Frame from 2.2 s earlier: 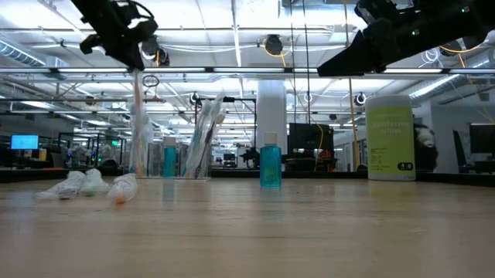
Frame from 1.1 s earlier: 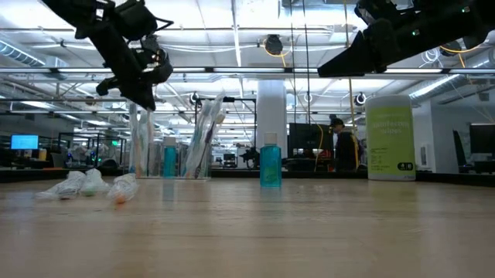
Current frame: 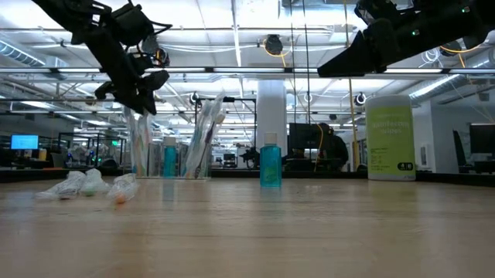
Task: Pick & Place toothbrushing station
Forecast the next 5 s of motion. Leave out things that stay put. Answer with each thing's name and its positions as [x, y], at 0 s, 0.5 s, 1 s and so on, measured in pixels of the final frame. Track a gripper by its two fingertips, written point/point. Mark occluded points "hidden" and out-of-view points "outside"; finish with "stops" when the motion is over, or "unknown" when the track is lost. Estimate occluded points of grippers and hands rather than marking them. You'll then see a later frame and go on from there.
robot's left gripper: [147, 115]/[154, 115] [144, 94]/[156, 92] [153, 55]/[163, 45] [159, 22]/[164, 8] outside outside outside outside outside outside [161, 20]/outside
robot's right gripper: [318, 70]/[320, 74] [318, 70]/[320, 73] [318, 70]/[320, 73] [317, 66]/[319, 72] [309, 49]/[316, 59] [309, 38]/[319, 46] [312, 59]/[323, 63] [317, 74]/[329, 75] [312, 78]/[321, 80] [307, 66]/[311, 72] [307, 56]/[307, 65]

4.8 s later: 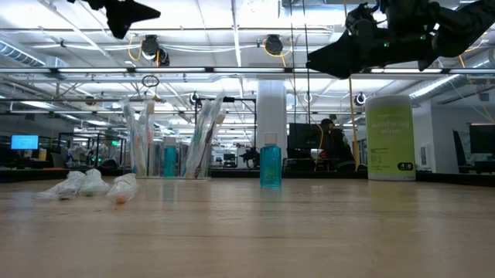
robot's left gripper: [160, 15]/outside [148, 6]/outside [144, 7]/outside [101, 99]/[102, 80] [77, 138]/[99, 128] [69, 169]/[97, 166] [45, 175]/[79, 171] [39, 176]/[71, 175] [37, 165]/[71, 166] [29, 178]/[63, 180] [25, 183]/[60, 186]
robot's right gripper: [308, 56]/[307, 64] [307, 54]/[306, 64] [307, 44]/[303, 54] [300, 50]/[297, 60] stops

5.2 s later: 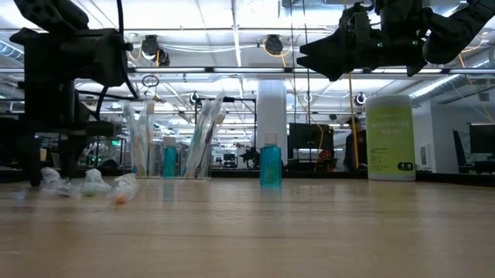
wrapped dark toothbrush: [56, 184] [84, 139] [112, 94] [139, 49] [163, 49] [150, 90] [143, 105] [139, 117] [138, 124] [137, 131] [136, 134]
robot's left gripper: [29, 191]/[56, 192] [42, 186]/[51, 187] [89, 145]/[93, 145] [171, 28]/[172, 28] [187, 18]/[188, 17] [160, 47]/[161, 47] [152, 71]/[153, 71] [142, 84]/[143, 83] [142, 96]/[143, 95] [140, 109]/[142, 108] [136, 118]/[138, 118]

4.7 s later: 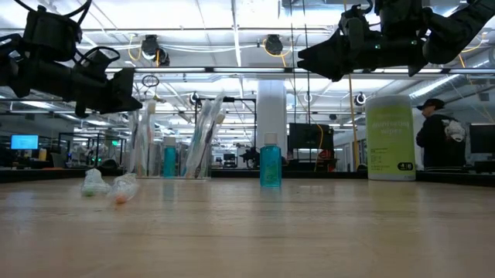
wrapped green toothbrush: [94, 184] [94, 184] [94, 184] [94, 184] [94, 184] [94, 184] [94, 184] [94, 184] [91, 185] [90, 185] [56, 183]
robot's left gripper: [140, 109]/[142, 109] [135, 119]/[137, 118] [133, 111]/[142, 107] [146, 85]/[158, 81] [150, 67]/[159, 61] [113, 117]/[119, 101] [82, 169]/[104, 163] [80, 176]/[105, 172] [71, 177]/[97, 175] [66, 190]/[93, 190] [78, 186]/[79, 186]

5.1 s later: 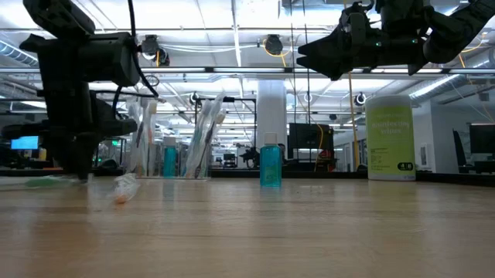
wrapped green toothbrush: [48, 182] [121, 122] [144, 100] [150, 101] [142, 120] [138, 130] [139, 134] stops
robot's left gripper: [82, 182]/[84, 182] [164, 90]/[164, 90] [158, 45]/[158, 45] [158, 61]/[158, 61] [150, 80]/[150, 80] [142, 96]/[142, 96] [141, 109]/[141, 109] [143, 113]/[146, 111] [142, 104]/[150, 98] [140, 79]/[151, 70] [147, 44]/[158, 37]

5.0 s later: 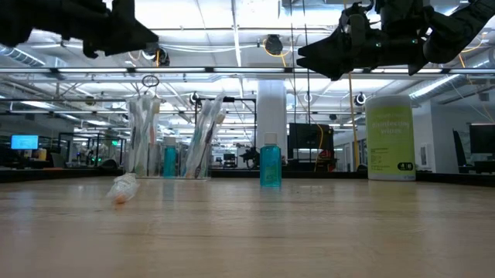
wrapped orange toothbrush: [123, 189] [123, 189] [123, 189] [123, 189] [122, 190] [116, 188] [101, 183] [87, 178] [77, 180] [70, 185] [64, 190]
robot's left gripper: [147, 44]/[158, 37] [179, 53]/[186, 40] [142, 125]/[166, 119] [123, 168]/[154, 158] [101, 184]/[135, 177] [96, 203]/[121, 200] [130, 180]/[131, 180] [112, 163]/[113, 163] [95, 181]/[110, 178] [126, 178]/[147, 175] [125, 193]/[144, 192]
robot's right gripper: [298, 50]/[297, 61] [298, 50]/[297, 61] [298, 44]/[296, 57] [299, 39]/[295, 52] [299, 39]/[295, 52] [299, 39]/[295, 52] stops

